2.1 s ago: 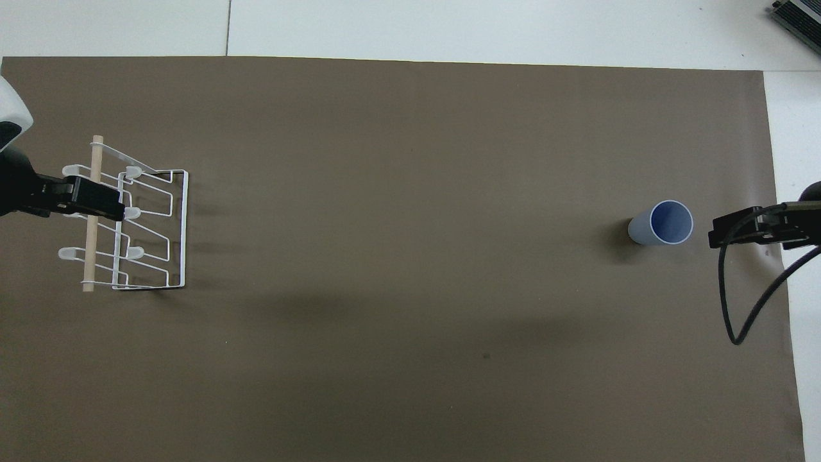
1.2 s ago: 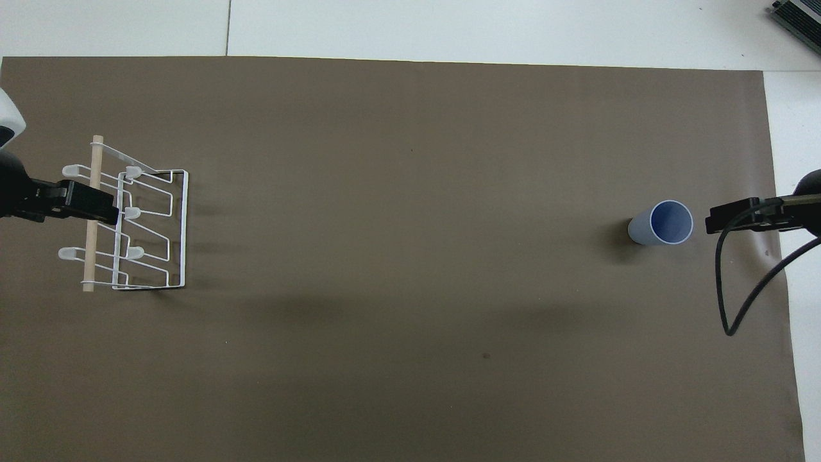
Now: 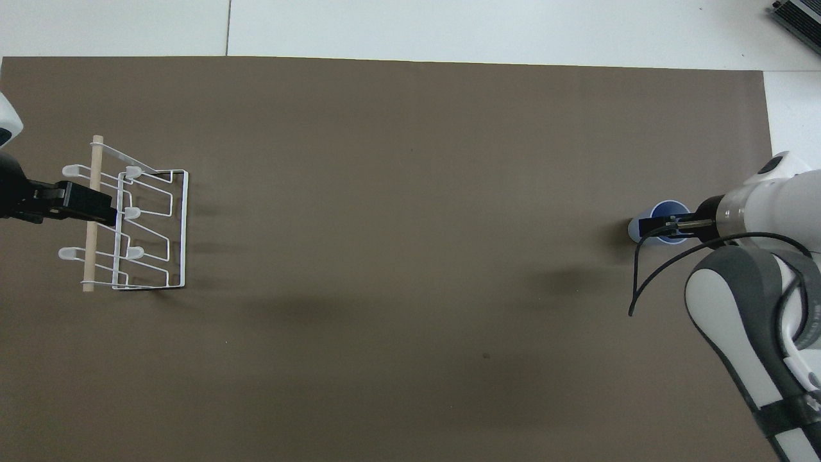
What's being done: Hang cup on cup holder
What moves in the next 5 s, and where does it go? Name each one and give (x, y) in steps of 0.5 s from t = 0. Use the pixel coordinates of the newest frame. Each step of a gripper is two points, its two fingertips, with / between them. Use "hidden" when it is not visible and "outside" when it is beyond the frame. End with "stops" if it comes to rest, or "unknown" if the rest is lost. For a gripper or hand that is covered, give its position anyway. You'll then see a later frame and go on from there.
blue plastic cup: (662, 223) (662, 223) (662, 223) (661, 224) (657, 230) (653, 231) (597, 235) (512, 237) (439, 221) (359, 211) (303, 217)
robot's left gripper: (107, 216)/(38, 215) (109, 221)/(40, 219) (110, 221)/(42, 220) (113, 219)/(45, 217) (115, 218)/(46, 216) (120, 230)/(53, 229) (136, 216)/(77, 238) (153, 187)/(117, 242) (172, 164)/(171, 235) (215, 173)/(221, 244) (251, 182)/(252, 254)
robot's right gripper: (696, 226)/(643, 228) (674, 221)/(625, 222) (664, 231)/(617, 232) (652, 233)/(621, 234) (639, 232)/(636, 232) (637, 233)/(634, 233) (583, 236)/(580, 236) (503, 242)/(501, 242) (442, 224)/(440, 225) (368, 201)/(366, 201) (295, 223)/(293, 223)

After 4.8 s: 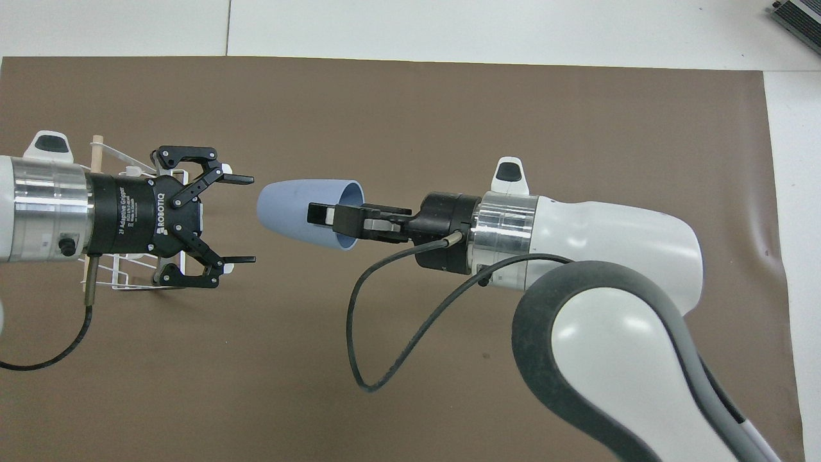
blue plastic cup: (312, 213) (289, 223) (276, 228) (276, 229) (275, 231) (274, 234) (263, 237) (225, 240) (165, 212) (110, 164) (105, 142)
robot's left gripper: (246, 182)/(248, 254) (249, 183)/(250, 257) (246, 187)/(247, 265) (262, 193)/(260, 270) (261, 195)/(260, 262) (260, 197)/(259, 257) (256, 201)/(252, 261) (217, 205)/(207, 260) (150, 173)/(133, 223) (99, 123)/(67, 164) (103, 101)/(67, 132)
robot's right gripper: (313, 213)/(311, 213) (279, 229)/(276, 229) (276, 230)/(273, 230) (275, 232)/(273, 231) (275, 233)/(272, 233) (274, 235)/(272, 235) (295, 229)/(265, 226) (315, 222)/(271, 215) (360, 177)/(307, 182) (432, 138)/(371, 167) (520, 120)/(459, 163)

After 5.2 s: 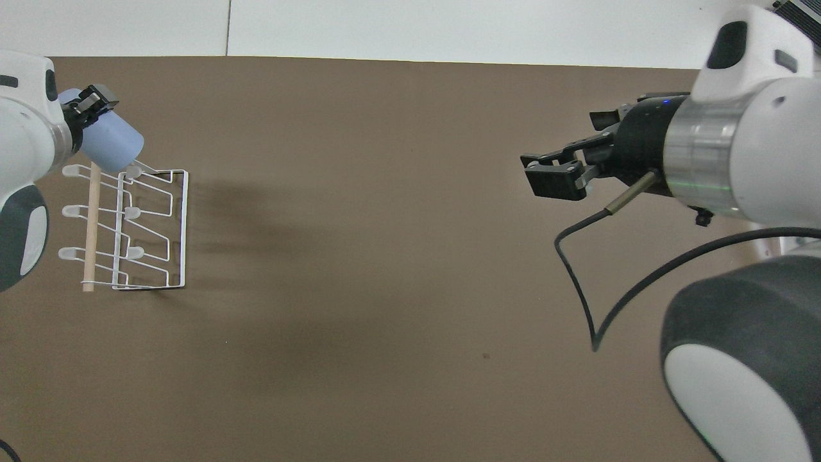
blue plastic cup: (103, 132) (110, 140) (118, 150) (135, 166) (155, 185) stops
robot's left gripper: (99, 104)/(62, 133) (107, 111)/(68, 137) (116, 125)/(78, 149) (124, 134)/(85, 159) (124, 130)/(73, 160) (140, 145)/(87, 173) (125, 190)/(58, 201) (106, 224)/(31, 226) (92, 241)/(17, 242) (99, 243)/(27, 246) (102, 247)/(30, 251)
robot's right gripper: (594, 121)/(530, 160) (716, 167)/(646, 192) (763, 200)/(691, 213) (748, 222)/(680, 231) (787, 226)/(717, 230) stops

